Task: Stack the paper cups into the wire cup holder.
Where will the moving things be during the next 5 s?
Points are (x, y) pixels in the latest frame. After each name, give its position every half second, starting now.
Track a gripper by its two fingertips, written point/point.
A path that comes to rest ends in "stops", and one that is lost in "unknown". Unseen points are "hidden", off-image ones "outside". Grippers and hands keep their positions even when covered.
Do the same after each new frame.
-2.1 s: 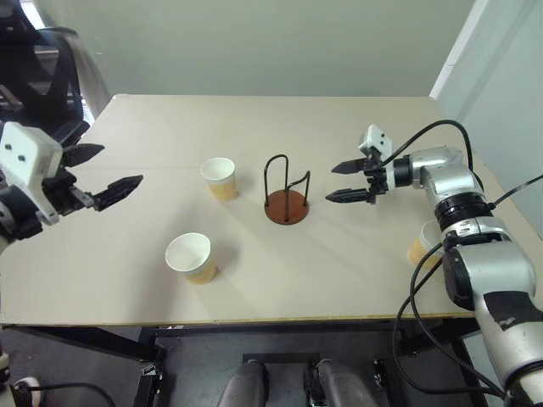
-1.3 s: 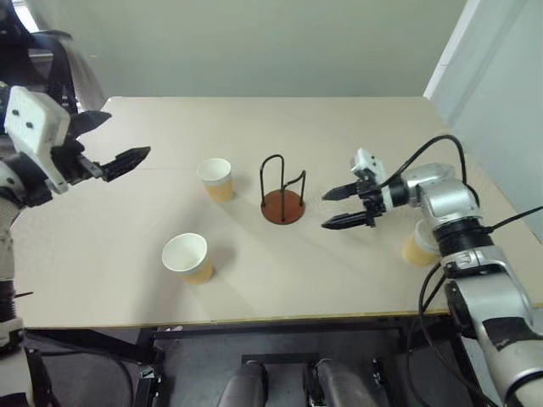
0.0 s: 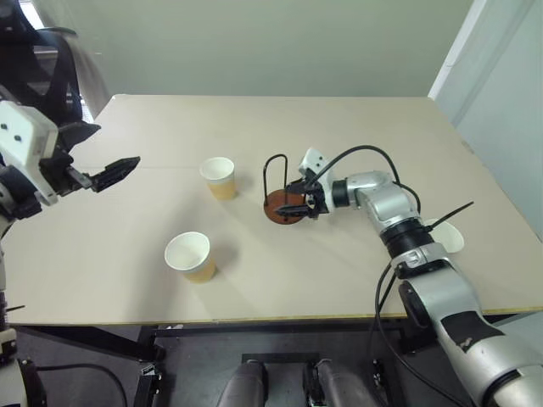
wire cup holder with wooden base: (286, 195) (287, 198) (298, 204) (294, 220) (291, 228) stops
left gripper: (101, 126)/(141, 158) (103, 127)/(143, 159) (102, 124)/(142, 156) (101, 126)/(141, 158) (101, 127)/(140, 160) (101, 123)/(141, 157) (113, 123)/(149, 157) (164, 142)/(185, 175) (197, 165)/(200, 203) (199, 160)/(203, 199) (201, 155)/(207, 195)
right gripper: (284, 188)/(274, 211) (279, 198)/(277, 201) (295, 205)/(295, 209) (295, 221)/(296, 225) (294, 227)/(298, 236) (302, 218)/(312, 241) (314, 205)/(327, 238) (349, 180)/(358, 214) (406, 192)/(419, 230) (418, 214)/(431, 247) (430, 236)/(443, 264)

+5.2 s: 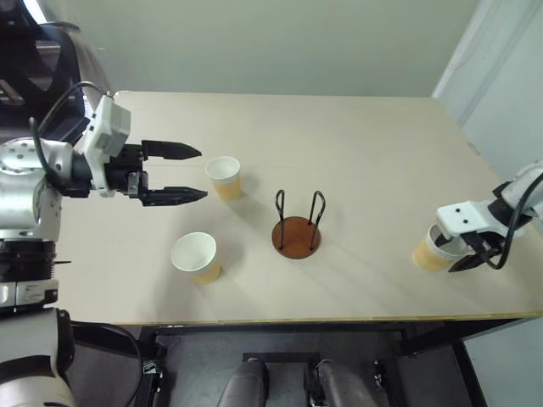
yellow and white paper cup: (440, 247) (413, 228) (363, 180) (324, 161) (307, 168) (301, 202) (299, 220) stops
left gripper: (202, 153)/(208, 193) (203, 153)/(209, 193) (204, 159)/(209, 199) (210, 158)/(215, 197) (211, 158)/(216, 196) (207, 160)/(212, 198) (196, 142)/(209, 177) (180, 150)/(194, 185) (180, 153)/(187, 192) (195, 152)/(196, 190) (210, 160)/(209, 195)
right gripper: (435, 244)/(448, 271) (412, 236)/(412, 247) (363, 189)/(362, 201) (328, 168)/(324, 184) (313, 175)/(309, 193) (300, 189)/(310, 212) (291, 157)/(303, 194) (311, 132)/(315, 172) (331, 133)/(333, 170) (337, 135)/(339, 171) (340, 135)/(342, 171)

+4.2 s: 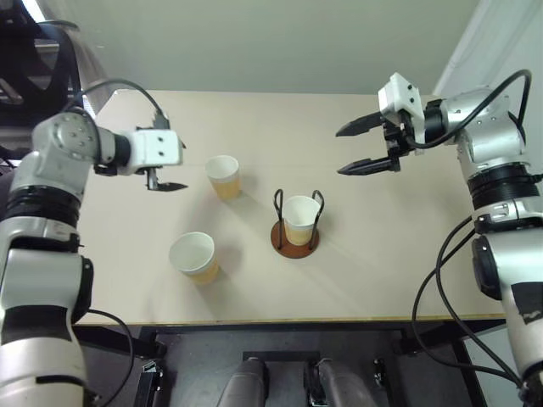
yellow and white paper cup: (221, 178) (221, 178) (221, 178) (221, 178) (218, 176) (213, 162) (237, 136) (258, 134) (286, 137) (295, 153) (300, 164)
left gripper: (186, 147)/(188, 187) (201, 155)/(201, 192) (216, 163)/(214, 198) (222, 168)/(220, 200) (214, 178)/(213, 183) (213, 175)/(214, 180) (235, 150)/(238, 155) (253, 144)/(258, 153) (281, 147)/(285, 157) (290, 159)/(294, 170) (294, 169)/(297, 181)
right gripper: (335, 135)/(337, 171) (338, 135)/(340, 171) (341, 135)/(344, 171) (343, 131)/(345, 170) (348, 135)/(349, 173) (352, 139)/(353, 176) (366, 149)/(370, 185) (367, 131)/(375, 168) (377, 131)/(380, 165) (382, 127)/(385, 162) (385, 127)/(388, 162)

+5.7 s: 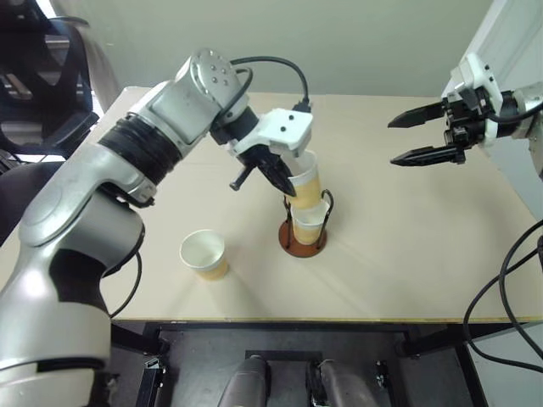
yellow and white paper cup: (300, 180) (300, 195) (301, 211) stops
yellow and white paper cup: (194, 257) (194, 257) (194, 257) (194, 257) (194, 257) (194, 257) (194, 259) (193, 264) (198, 252) (225, 213) (253, 174)
left gripper: (294, 183)/(296, 196) (272, 185)/(263, 210) (248, 186)/(224, 226) (219, 226)/(188, 271) (210, 249)/(178, 297) (188, 265)/(154, 314) (186, 258)/(154, 302) (186, 264)/(169, 289) (188, 260)/(186, 267) (216, 219)/(214, 227) (243, 178)/(242, 186)
right gripper: (388, 125)/(390, 162) (390, 127)/(392, 163) (392, 130)/(395, 166) (377, 140)/(383, 177) (353, 153)/(365, 190) (347, 161)/(360, 198) (345, 161)/(357, 198) (349, 158)/(359, 194) (358, 152)/(365, 187) (368, 143)/(376, 180) (379, 135)/(386, 172)

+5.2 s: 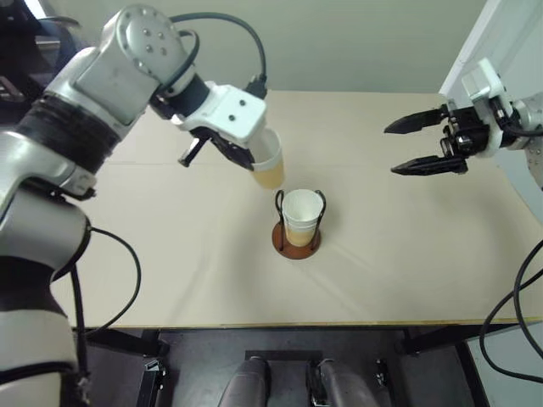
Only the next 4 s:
yellow and white paper cup: (264, 159) (289, 154) (297, 164) (298, 173) (300, 176) (307, 184) (305, 205) (303, 209) (303, 209)
left gripper: (255, 162)/(254, 170) (279, 157)/(278, 166) (286, 166)/(285, 176) (287, 176)/(285, 185) (290, 178)/(288, 187) (295, 178)/(288, 189) (301, 169)/(278, 200) (288, 144)/(265, 186) (186, 92)/(203, 139)
right gripper: (384, 131)/(390, 170) (391, 139)/(397, 176) (382, 140)/(388, 178) (375, 140)/(381, 178) (375, 139)/(381, 177) (375, 139)/(381, 177) (375, 140)/(380, 177) (371, 141)/(376, 179) (369, 127)/(368, 163)

